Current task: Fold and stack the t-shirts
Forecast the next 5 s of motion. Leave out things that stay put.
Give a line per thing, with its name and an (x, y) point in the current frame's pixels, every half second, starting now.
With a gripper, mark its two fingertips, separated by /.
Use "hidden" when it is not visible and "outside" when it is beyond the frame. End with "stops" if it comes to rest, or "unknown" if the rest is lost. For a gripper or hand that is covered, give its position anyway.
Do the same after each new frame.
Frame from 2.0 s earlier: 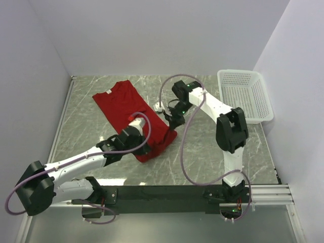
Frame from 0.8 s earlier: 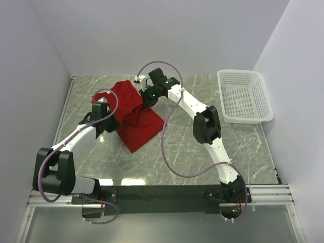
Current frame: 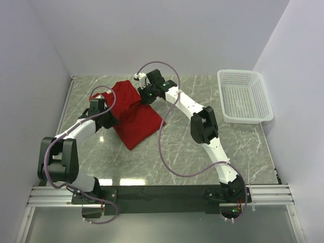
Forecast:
red t-shirt: (130, 113) (130, 113) (130, 113) (130, 113) (136, 116) (147, 120) (152, 123) stops
robot's left gripper: (119, 122)/(119, 122) (104, 112)/(113, 107) (114, 125)/(121, 121) (117, 135)/(127, 131) (112, 123)/(127, 120) (150, 147)/(163, 155) (153, 155)/(164, 166) (151, 157)/(160, 165) (153, 158)/(155, 159) stops
robot's right gripper: (142, 104)/(142, 103) (140, 101)/(148, 96) (158, 114)/(163, 110) (159, 125)/(165, 125) (164, 128)/(164, 128) (186, 140)/(190, 141) (196, 133)/(202, 126) (194, 126)/(193, 114) (197, 140)/(193, 125) (190, 145)/(184, 133) (186, 138)/(184, 133)

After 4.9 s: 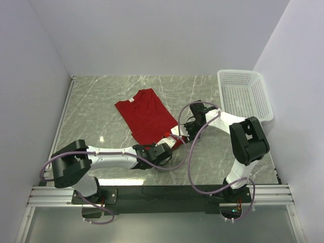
red t-shirt: (152, 123) (153, 125) (168, 136) (169, 129) (167, 123) (165, 121) stops
robot's left gripper: (155, 158)/(155, 158) (157, 161)/(157, 161) (166, 174)/(166, 174) (158, 137)/(158, 137) (148, 115)/(148, 115) (145, 113)/(145, 113) (142, 113)/(143, 113) (135, 103)/(142, 103) (151, 113)/(151, 113) (150, 114)/(150, 114) (141, 113)/(144, 112)
robot's right gripper: (187, 140)/(184, 133) (186, 138)/(186, 138) (201, 157)/(201, 157) (192, 127)/(192, 127) (184, 108)/(184, 108) (178, 105)/(178, 105) (172, 102)/(177, 100) (174, 96)/(180, 93) (168, 101)/(169, 101) (172, 99)/(172, 99) (177, 98)/(183, 97)

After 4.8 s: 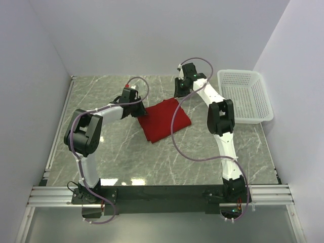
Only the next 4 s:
red t-shirt: (164, 119) (163, 119) (163, 119) (163, 119) (138, 115) (110, 109) (100, 106) stops
robot's left gripper: (146, 114)/(147, 113) (133, 113)/(138, 111) (135, 127)/(143, 122) (146, 130)/(150, 125) (131, 123)/(131, 123) (86, 111)/(86, 110) (67, 101)/(76, 97) (73, 106)/(88, 97) (80, 119)/(96, 112)
robot's right gripper: (175, 97)/(178, 97) (179, 100)/(186, 97) (185, 115)/(191, 111) (188, 117)/(195, 114) (192, 115)/(198, 112) (193, 116)/(199, 113) (196, 116)/(203, 112) (210, 108)/(225, 102) (225, 103)/(242, 102)

